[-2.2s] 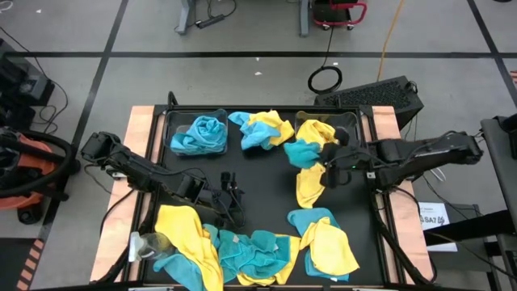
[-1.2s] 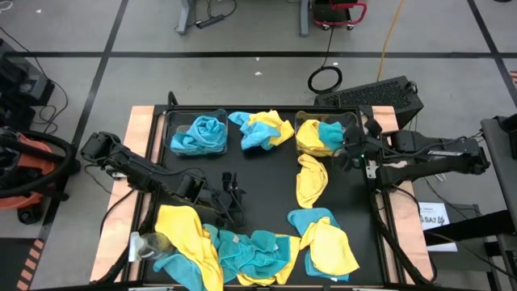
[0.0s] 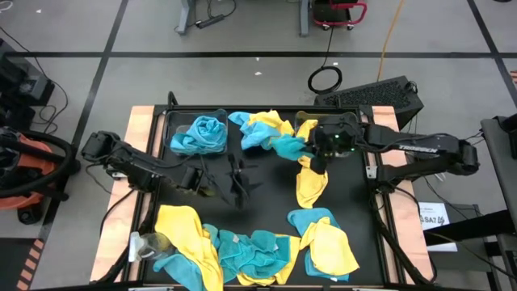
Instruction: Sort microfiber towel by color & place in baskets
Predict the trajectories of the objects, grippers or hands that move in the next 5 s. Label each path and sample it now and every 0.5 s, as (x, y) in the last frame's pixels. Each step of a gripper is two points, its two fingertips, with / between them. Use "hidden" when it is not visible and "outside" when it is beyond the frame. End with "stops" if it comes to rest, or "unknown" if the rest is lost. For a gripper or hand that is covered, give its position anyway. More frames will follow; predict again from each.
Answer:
teal microfiber towel: (289, 147) (277, 153) (264, 158) (261, 152) (233, 144) (204, 137) (199, 135) (199, 134) (197, 133) (192, 133) (191, 133)
robot's left gripper: (259, 165)/(262, 181) (268, 152)/(270, 169) (267, 153)/(268, 168) (259, 150)/(259, 151) (214, 125)/(215, 126) (191, 124)/(192, 124) (190, 133)/(191, 134) (194, 134)/(196, 136) (189, 124)/(196, 134) (180, 125)/(188, 134) (182, 129)/(187, 135)
robot's right gripper: (300, 148)/(300, 147) (284, 156)/(284, 156) (269, 165)/(268, 165) (276, 162)/(276, 153) (291, 165)/(292, 151) (293, 175)/(293, 163) (293, 180)/(294, 168) stops

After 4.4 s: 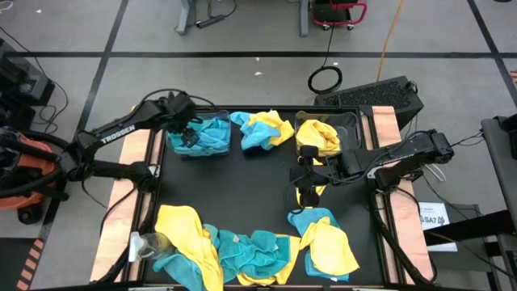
robot's left gripper: (182, 123)/(190, 133) (181, 128)/(187, 134) (186, 129)/(191, 135) (190, 132)/(194, 138) (191, 132)/(195, 138) (189, 128)/(194, 134) (189, 122)/(194, 129) (192, 135)/(194, 144) (204, 159)/(202, 169) (209, 184)/(205, 195) (216, 207)/(210, 218)
robot's right gripper: (293, 182)/(293, 170) (291, 183)/(292, 170) (292, 183)/(292, 171) (292, 187)/(292, 175) (293, 187)/(292, 175) (293, 187)/(292, 175) (293, 187)/(291, 175) (292, 187)/(292, 175) (292, 188)/(292, 175) (293, 193)/(292, 180) (289, 212)/(285, 200)

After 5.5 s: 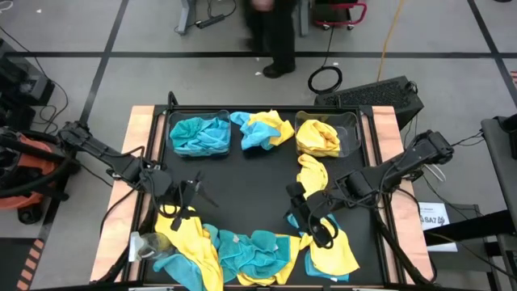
large yellow microfiber towel: (191, 241) (191, 241) (191, 241) (191, 241) (191, 241) (190, 241) (190, 241) (196, 242) (212, 231) (219, 222) (227, 215)
robot's left gripper: (218, 207)/(213, 218) (219, 203)/(215, 214) (219, 204)/(215, 214) (215, 215)/(211, 224) (197, 218)/(195, 227) (195, 222)/(191, 232) (193, 225)/(193, 226) (198, 215)/(198, 216) (210, 197)/(209, 197) (221, 190)/(221, 190) (234, 184)/(234, 184)
robot's right gripper: (291, 232)/(284, 219) (296, 253)/(288, 241) (283, 264)/(274, 252) (281, 260)/(273, 248) (279, 257)/(271, 245) (279, 257)/(271, 245) (279, 257)/(272, 245) (279, 256)/(271, 245) (267, 235)/(261, 223) (248, 212)/(244, 193) (233, 210)/(229, 191)

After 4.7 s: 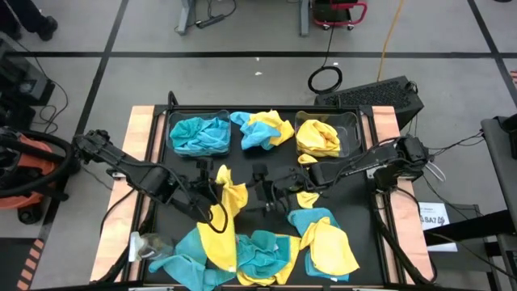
large yellow microfiber towel: (221, 219) (229, 213) (230, 210) (239, 192) (266, 155) (297, 128) (312, 119) (320, 123) (319, 133) stops
robot's left gripper: (224, 185)/(224, 185) (236, 184)/(236, 185) (241, 185)/(241, 185) (237, 188)/(237, 188) (232, 180)/(232, 185) (235, 181)/(235, 194) (237, 190)/(236, 202) stops
robot's right gripper: (244, 210)/(239, 190) (229, 211)/(224, 192) (225, 206)/(224, 201) (237, 188)/(237, 188) (276, 148)/(276, 148) (302, 121)/(302, 121) (322, 107)/(322, 107) (334, 112)/(334, 112) (331, 130)/(331, 129) (333, 133)/(333, 133) (331, 141)/(331, 141)

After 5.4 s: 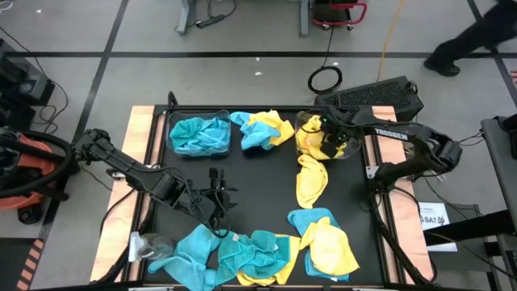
robot's left gripper: (238, 190)/(237, 203) (239, 190)/(238, 203) (239, 190)/(238, 203) (239, 190)/(238, 203) (240, 190)/(239, 203) (243, 194)/(242, 206) (245, 194)/(243, 206) (245, 180)/(245, 190) (251, 177)/(249, 186) (253, 175)/(250, 186) (250, 174)/(247, 190)
robot's right gripper: (332, 140)/(334, 137) (336, 131)/(343, 124) (331, 142)/(335, 134) (325, 160)/(325, 151) (321, 177)/(318, 166) (317, 197)/(313, 187) (319, 203)/(315, 193) (319, 198)/(317, 186) (319, 202)/(316, 191) (317, 200)/(315, 189) (316, 197)/(315, 186)

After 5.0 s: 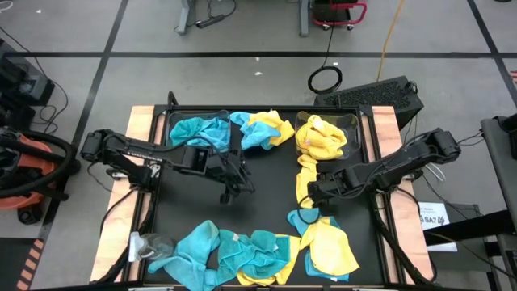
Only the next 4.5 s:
yellow microfiber towel: (307, 181) (307, 181) (307, 181) (306, 179) (302, 175) (298, 171) (312, 147) (329, 134) (340, 131) (338, 134)
robot's right gripper: (316, 197)/(315, 186) (316, 194)/(316, 184) (314, 192)/(315, 185) (313, 190)/(313, 190) (304, 187)/(304, 187) (303, 175)/(303, 175) (320, 145)/(320, 145) (339, 132)/(339, 132) (353, 127)/(353, 127) (346, 134)/(346, 134)

